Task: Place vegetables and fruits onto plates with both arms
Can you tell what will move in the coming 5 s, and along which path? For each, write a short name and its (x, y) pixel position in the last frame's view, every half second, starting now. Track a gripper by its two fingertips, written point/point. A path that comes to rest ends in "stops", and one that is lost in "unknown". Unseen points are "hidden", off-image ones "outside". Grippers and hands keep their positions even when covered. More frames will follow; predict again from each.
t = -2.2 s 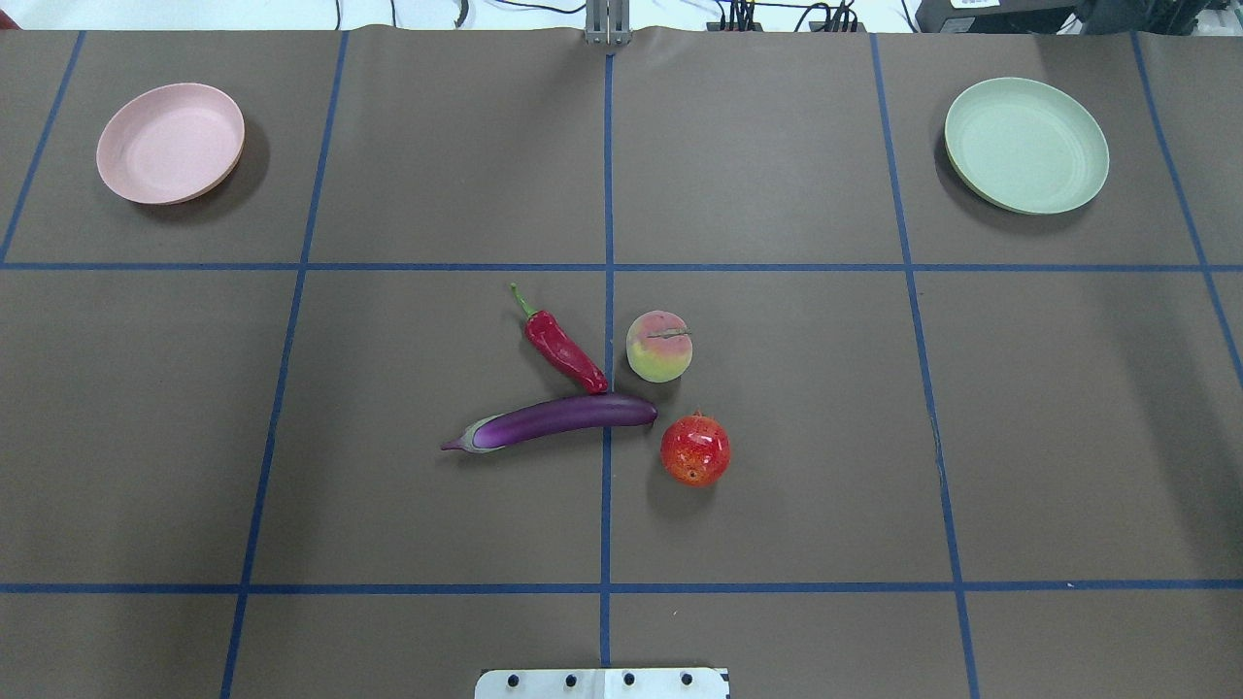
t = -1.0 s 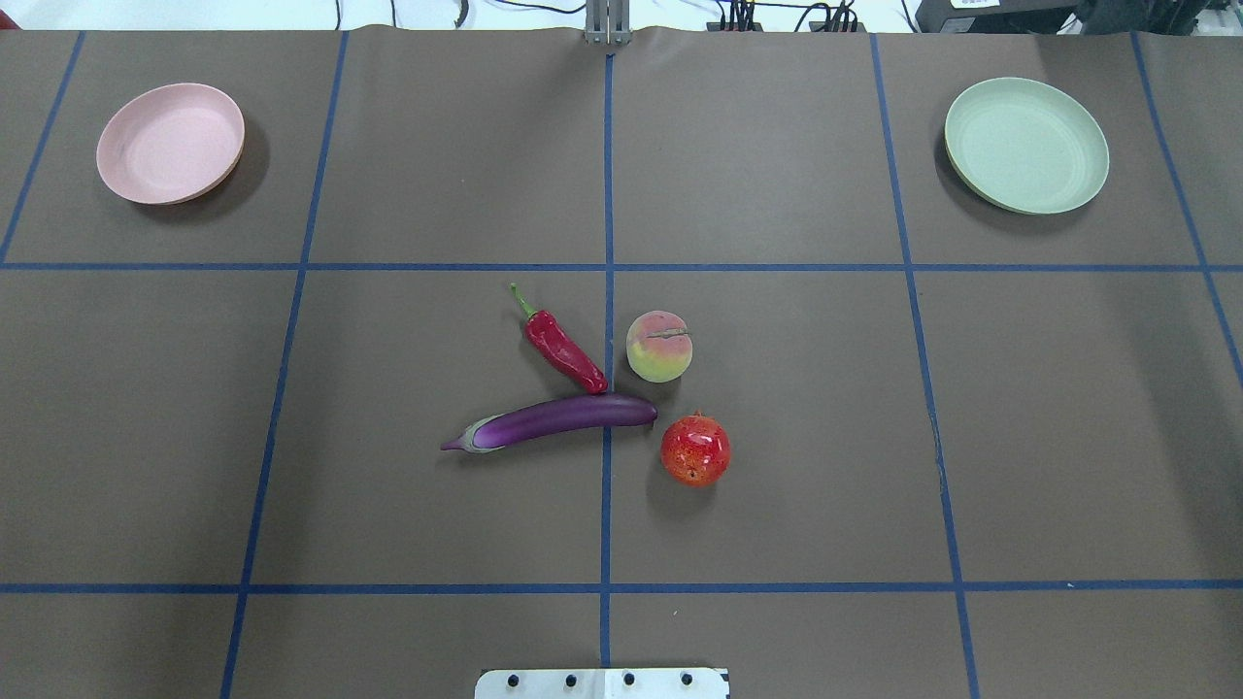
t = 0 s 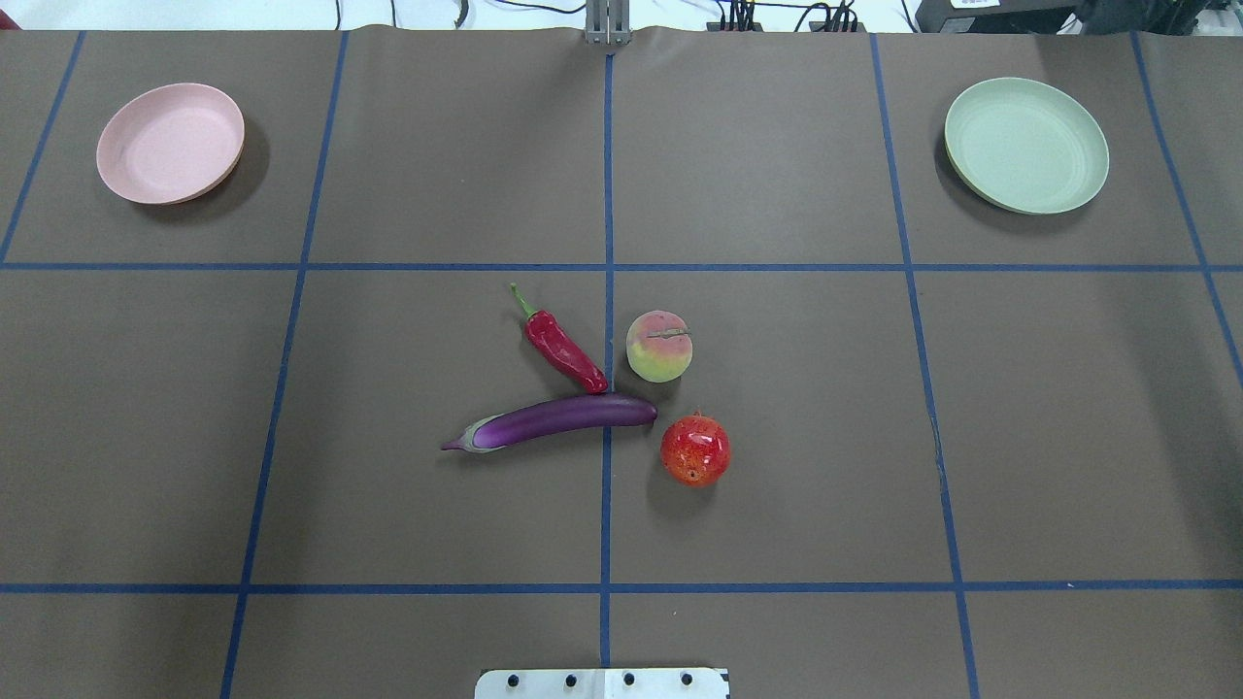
robot's left gripper: outside outside (125, 358)/(197, 320) (322, 403)/(384, 346) (429, 453)/(473, 383) (471, 457)/(503, 386) (493, 477)/(519, 409) (509, 471)/(532, 408) (503, 450)/(524, 389) (499, 450)/(520, 391) (505, 439)/(518, 401)
robot's right gripper: outside outside (1073, 291)/(1133, 297) (903, 285)/(968, 307) (762, 298)/(830, 327) (701, 283)/(771, 312) stops

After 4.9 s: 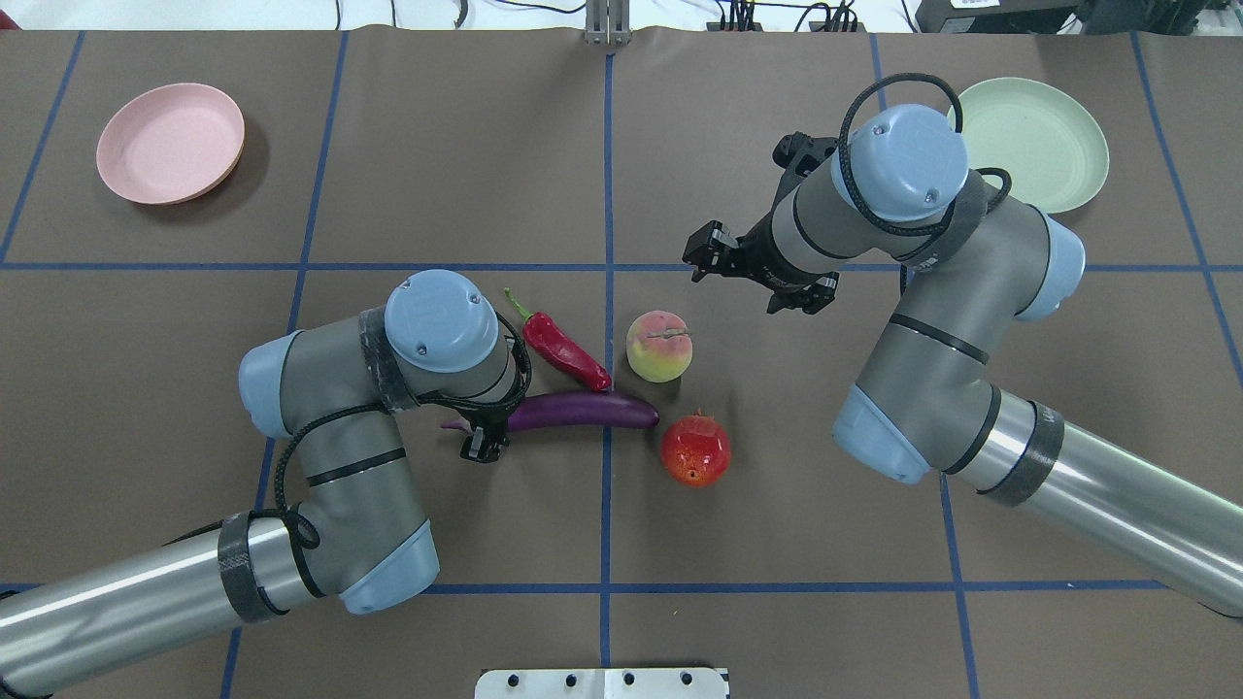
purple eggplant: (557, 410) (557, 410) (508, 349) (478, 322) (449, 295) (417, 266) (360, 227) (254, 189) (162, 169) (143, 134) (154, 128)
yellow-pink peach: (658, 346) (658, 346) (658, 346) (658, 346) (658, 346) (658, 347) (659, 333) (690, 258) (785, 173) (900, 132) (960, 133)
robot's left gripper: (502, 445)/(518, 397) (508, 412)/(519, 386) (457, 343)/(472, 318) (397, 275)/(415, 253) (386, 265)/(405, 244) (378, 254)/(397, 232) (326, 206)/(349, 189) (234, 158)/(262, 152) (156, 136)/(183, 135) (139, 97)/(166, 96) (130, 82)/(156, 83)
robot's right gripper: (697, 278)/(766, 306) (685, 298)/(754, 325) (663, 333)/(730, 364) (646, 331)/(711, 365) (633, 324)/(695, 359) (632, 333)/(691, 367) (626, 332)/(680, 363) (660, 231)/(713, 266) (756, 151)/(811, 184) (866, 121)/(923, 142) (952, 122)/(1011, 135)

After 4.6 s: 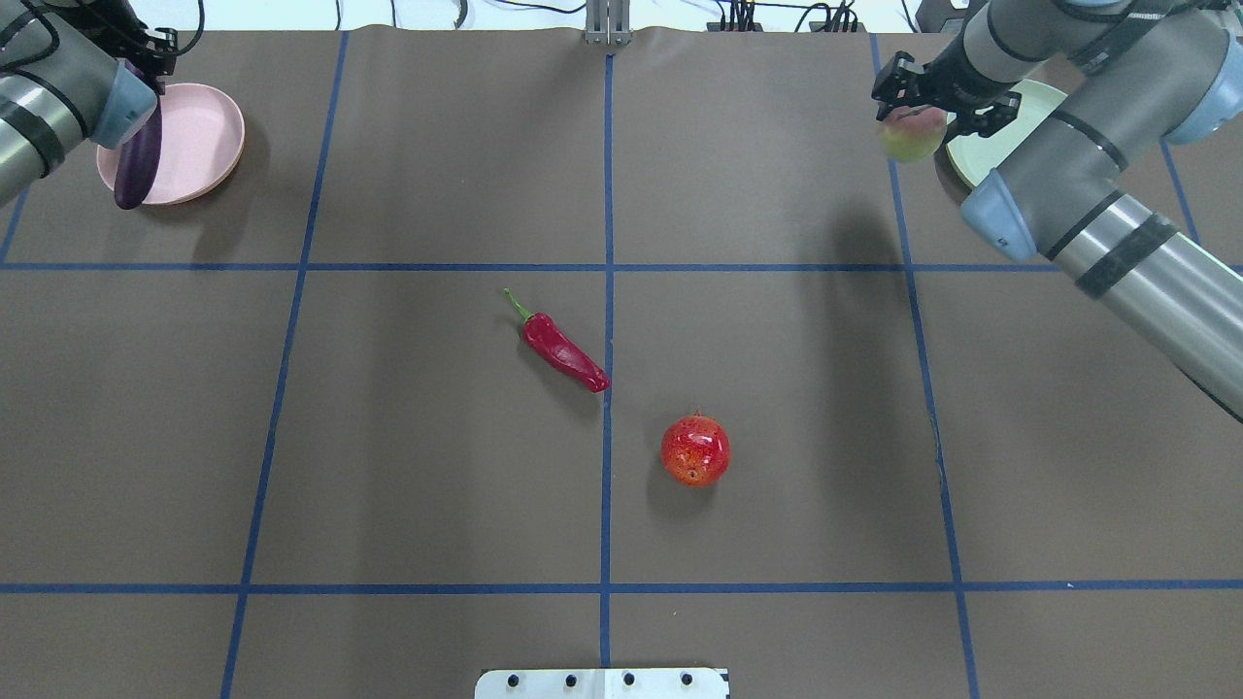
purple eggplant: (142, 130) (155, 127) (169, 124) stops
red chili pepper: (559, 348) (559, 348) (559, 348) (559, 348) (559, 348) (559, 348) (559, 348) (559, 348) (558, 350) (556, 313) (539, 236)
yellow-pink peach: (913, 128) (966, 134) (1019, 140) (1058, 148) (1063, 159) stops
robot's left gripper: (137, 94)/(164, 94) (130, 82)/(157, 83) (115, 63)/(189, 64) (188, 26)/(260, 12) (315, 110)/(376, 69) (455, 250)/(502, 194) (524, 349)/(567, 292) (550, 379)/(592, 324) (560, 390)/(593, 347) (573, 371)/(587, 354) (552, 261)/(567, 243)
robot's right gripper: (879, 119)/(936, 139) (958, 124)/(1017, 137) (1007, 135)/(1066, 144) (1028, 141)/(1087, 149) (1025, 128)/(1093, 138) (986, 106)/(1053, 121) (896, 147)/(963, 173) (848, 183)/(914, 217) (825, 210)/(892, 245) (750, 280)/(818, 315) (668, 376)/(737, 410)

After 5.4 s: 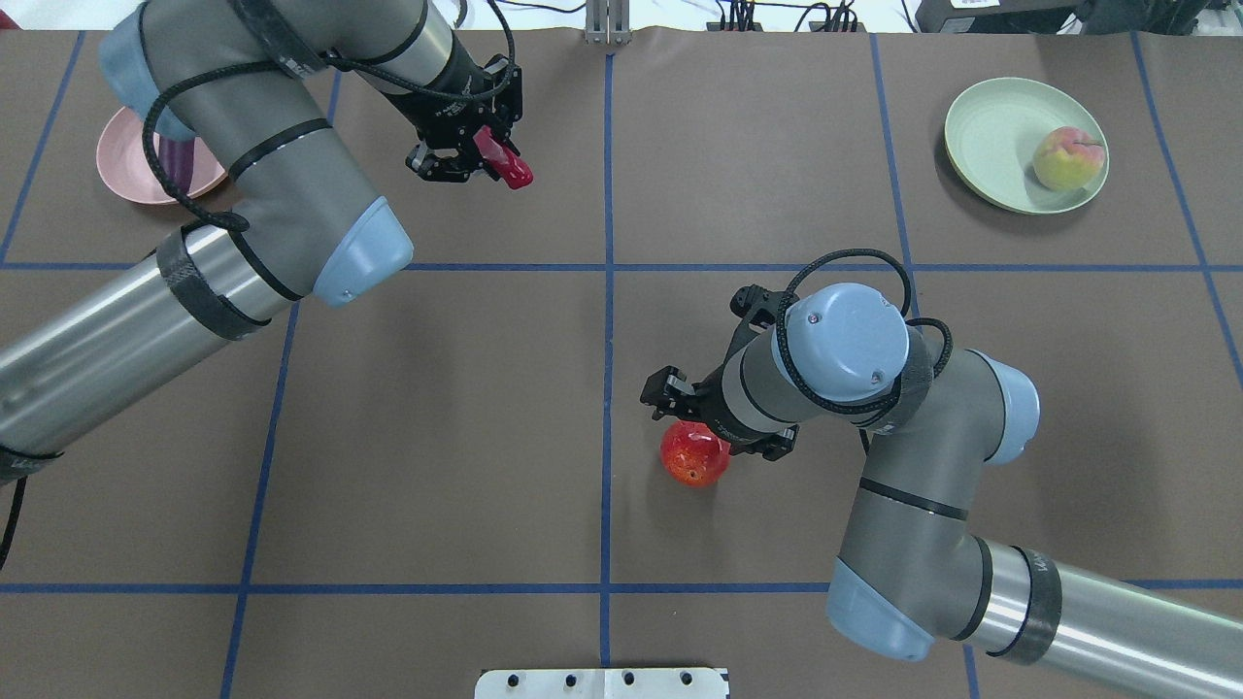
red chili pepper: (488, 148) (463, 123) (397, 83) (342, 54) (303, 45) (229, 54) (148, 77) (135, 91) (128, 110) (136, 117) (136, 126)
red pomegranate: (695, 450) (695, 450) (695, 450) (694, 451) (690, 434) (713, 351) (785, 235) (835, 172) (881, 131) (957, 118) (994, 122)
robot's left gripper: (499, 178)/(516, 160) (471, 153)/(488, 135) (410, 111)/(428, 95) (347, 79)/(365, 66) (324, 72)/(343, 59) (230, 78)/(252, 71) (160, 99)/(182, 96) (142, 112)/(164, 109) (115, 136)/(138, 134) (100, 121)/(173, 114) (118, 104)/(191, 95)
robot's right gripper: (659, 414)/(729, 445) (660, 432)/(731, 458) (659, 446)/(730, 471) (657, 441)/(726, 468) (660, 440)/(718, 463) (683, 334)/(741, 362) (760, 216)/(816, 247) (804, 161)/(858, 191) (847, 114)/(902, 142) (926, 103)/(980, 122) (974, 117)/(1029, 130)

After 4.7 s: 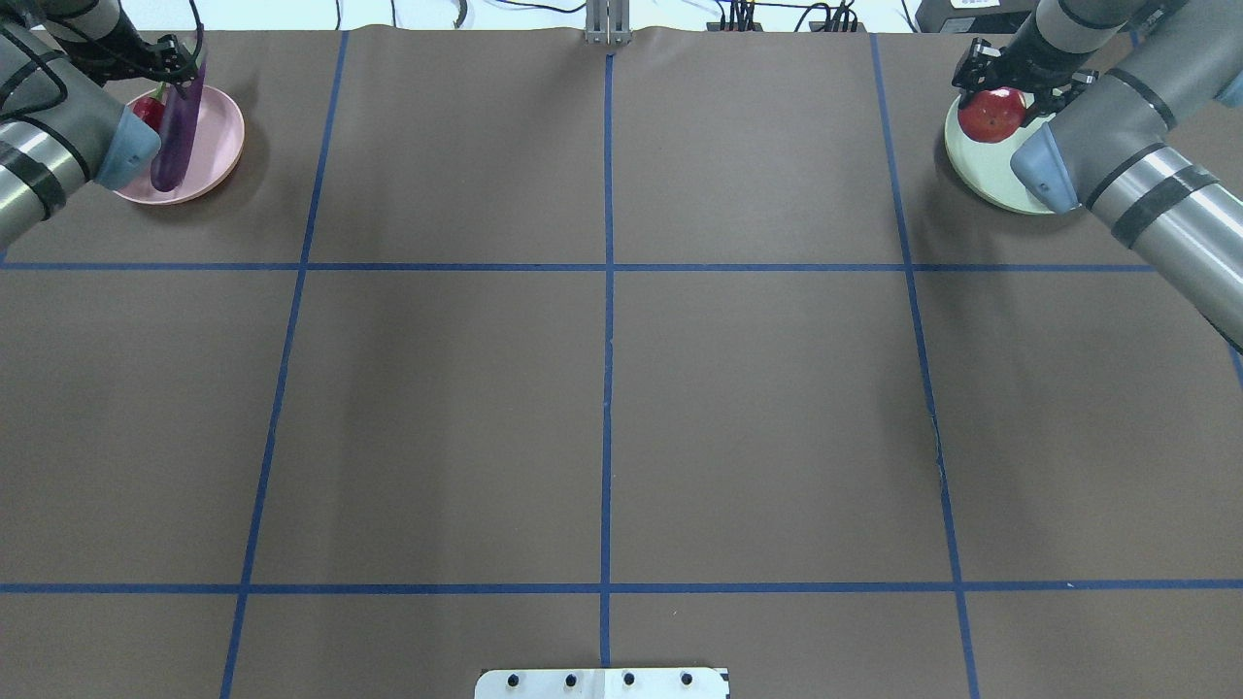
robot's left gripper: (112, 109)/(185, 100) (121, 102)/(193, 92) (157, 96)/(228, 83) (139, 137)/(211, 123) outside/(40, 194) outside outside outside outside outside outside
robot's right gripper: (959, 107)/(1014, 123) (973, 118)/(1033, 132) (979, 109)/(1045, 121) (1036, 94)/(1104, 104) (1162, 113)/(1230, 123) outside outside outside outside outside outside

